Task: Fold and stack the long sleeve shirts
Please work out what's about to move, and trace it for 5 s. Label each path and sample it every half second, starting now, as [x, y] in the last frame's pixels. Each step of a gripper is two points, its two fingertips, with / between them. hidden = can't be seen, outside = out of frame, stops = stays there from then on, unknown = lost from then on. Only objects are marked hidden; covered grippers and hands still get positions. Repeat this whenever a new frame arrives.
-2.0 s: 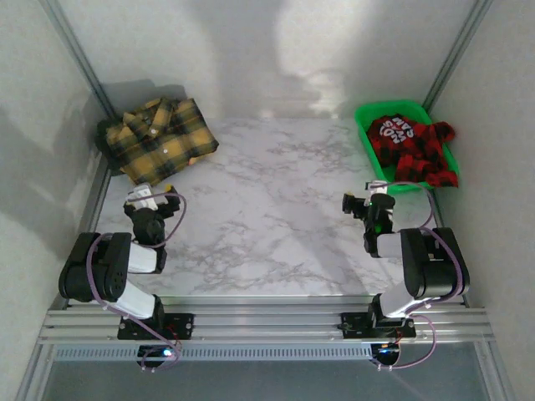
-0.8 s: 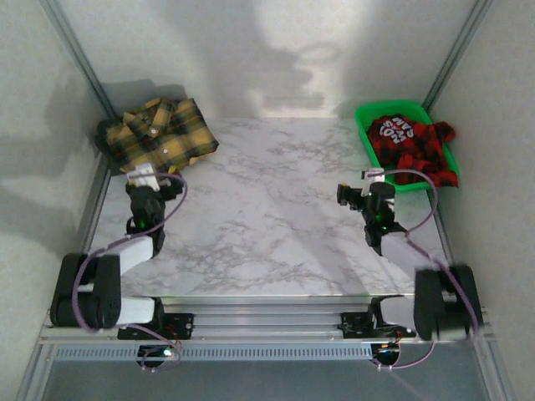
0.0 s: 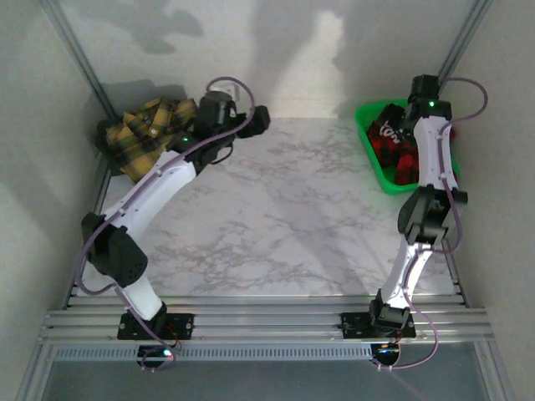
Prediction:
red and black plaid shirt: [411, 149] [411, 149] [411, 149] [411, 148] [409, 147] [406, 143] [404, 140] [370, 155] [288, 198] [240, 224] [243, 224]
robot's left gripper: [233, 118]/[263, 112] [232, 130]/[262, 124] [216, 134]/[245, 126] [203, 133]/[231, 123] [198, 122]/[224, 110] [206, 124]/[231, 114] [194, 134]/[220, 122] [181, 86]/[204, 72] [98, 37]/[120, 11] [171, 169]/[194, 151] [208, 204]/[228, 190]
robot's right gripper: [383, 123]/[407, 139] [381, 154]/[398, 170] [390, 164]/[403, 176] [393, 162]/[393, 162] [407, 39]/[407, 40] [380, 119]/[398, 140] [385, 145]/[387, 148] [339, 16]/[339, 16] [291, 32]/[291, 32] [314, 177]/[328, 188] [314, 208]/[334, 214]

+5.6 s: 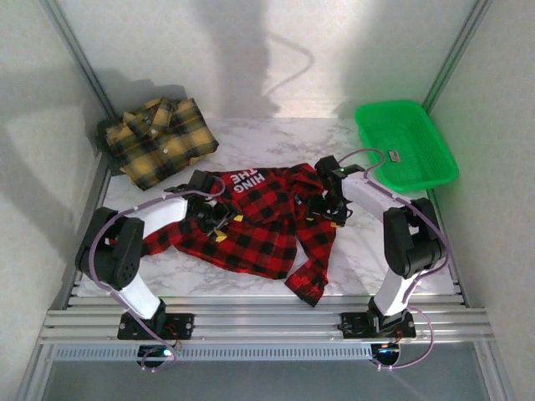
red and black plaid shirt: [246, 224] [246, 224] [246, 222] [222, 194] [192, 160] [161, 125] [189, 143] [230, 173] [263, 197] [260, 199] [256, 201]
robot's left gripper: [226, 235]/[239, 220] [224, 220]/[231, 209] [222, 183]/[222, 183] [196, 88]/[196, 88] [149, 29]/[149, 29] outside [178, 13]/[178, 13] [261, 136]/[279, 120] [204, 208]/[225, 188] [217, 247]/[235, 227] [207, 242]/[207, 242]
robot's right gripper: [312, 219]/[331, 224] [310, 218]/[329, 223] [322, 230]/[330, 232] [337, 169]/[337, 169] [330, 95]/[330, 95] [283, 138]/[283, 138] [303, 208]/[303, 208] [338, 217]/[354, 230] [325, 198]/[344, 200] [324, 227]/[343, 227] [344, 226]/[344, 226]

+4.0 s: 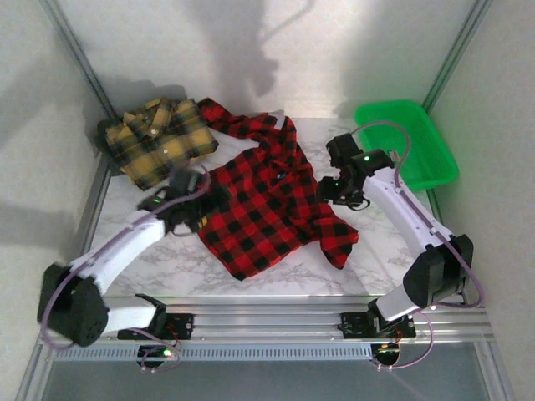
red and black plaid shirt: [263, 197] [260, 199] [256, 201] [254, 202] [254, 202] [254, 202] [254, 201] [253, 199] [250, 196] stops
robot's left gripper: [206, 216]/[227, 196] [217, 247]/[234, 228] [205, 241]/[205, 241] [189, 235]/[189, 235] [191, 235]/[191, 235] [192, 233]/[192, 233] [191, 232]/[191, 232] [179, 229]/[179, 229] [165, 230]/[165, 230] [170, 221]/[170, 221] [174, 217]/[174, 217]
robot's right gripper: [324, 200]/[342, 202] [324, 227]/[343, 227] [346, 226]/[346, 226] [313, 204]/[331, 206] [263, 199]/[281, 196] [254, 198]/[269, 193] [257, 202]/[264, 199] [266, 173]/[266, 172] [331, 172]/[332, 172] [343, 165]/[357, 170] [284, 231]/[301, 230]

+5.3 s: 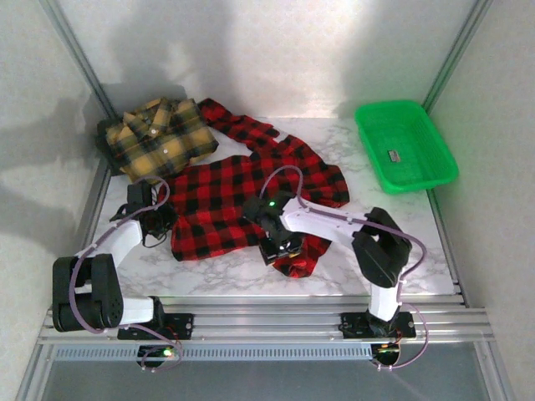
red and black plaid shirt: [251, 193] [251, 194] [253, 196] [254, 199] [254, 201] [254, 201] [254, 201] [254, 200] [255, 201] [257, 203] [258, 206]
robot's left gripper: [174, 218]/[174, 218] [175, 221]/[175, 221] [167, 216]/[167, 216] [163, 215]/[163, 215] [162, 217]/[162, 217] [165, 218]/[165, 218] [166, 219]/[166, 219] [167, 220]/[167, 220] [167, 216]/[167, 216] [163, 215]/[168, 208] [136, 227]/[154, 204]
robot's right gripper: [274, 261]/[290, 255] [286, 259]/[288, 258] [299, 195]/[300, 195] [336, 285]/[336, 285] [329, 249]/[346, 259] [282, 251]/[298, 251] [291, 257]/[295, 257] [295, 239]/[295, 239] [363, 243]/[363, 243] [368, 273]/[383, 284] [322, 237]/[340, 243]

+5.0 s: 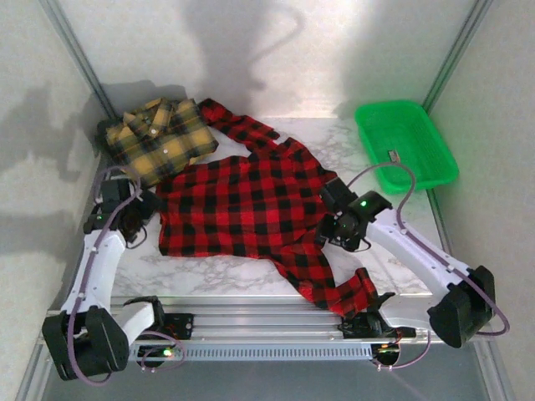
robot's left gripper: [136, 227]/[153, 203] [163, 260]/[175, 245] [167, 262]/[172, 254] [167, 261]/[167, 261] [166, 252]/[166, 252] [169, 227]/[169, 227] [172, 224]/[172, 224] [170, 222]/[177, 212] [167, 199]/[183, 178] [199, 221]/[221, 204] [193, 196]/[217, 182]
robot's right gripper: [323, 237]/[340, 243] [314, 239]/[328, 244] [315, 244]/[327, 249] [319, 243]/[321, 244] [332, 252]/[332, 252] [327, 227]/[328, 227] [328, 214]/[329, 214] [320, 206]/[329, 209] [319, 197]/[343, 200] [307, 276]/[329, 270] [313, 254]/[315, 254]

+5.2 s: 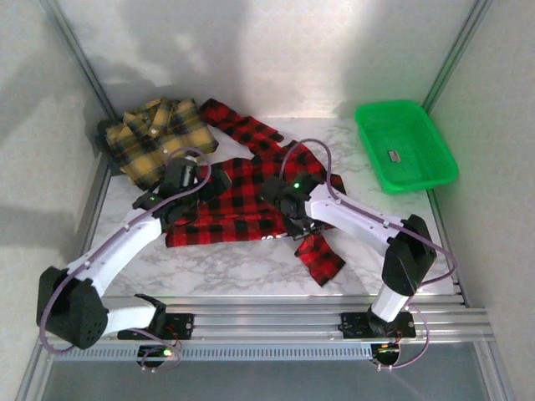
robot's left gripper: [200, 194]/[224, 180] [213, 196]/[237, 184] [217, 199]/[239, 186] [227, 189]/[250, 178] [229, 183]/[252, 174] [228, 171]/[252, 162] [230, 175]/[254, 166] [228, 166]/[252, 157] [223, 168]/[247, 158] [216, 167]/[240, 155] [210, 166]/[235, 154]
robot's right gripper: [310, 229]/[312, 229] [297, 191]/[300, 188] [307, 188]/[330, 185] [314, 230]/[332, 239] [311, 232]/[326, 242] [312, 210]/[315, 211] [308, 205]/[309, 205] [270, 139]/[271, 140] [250, 146]/[252, 147] [255, 143]/[258, 142] [265, 168]/[281, 166]

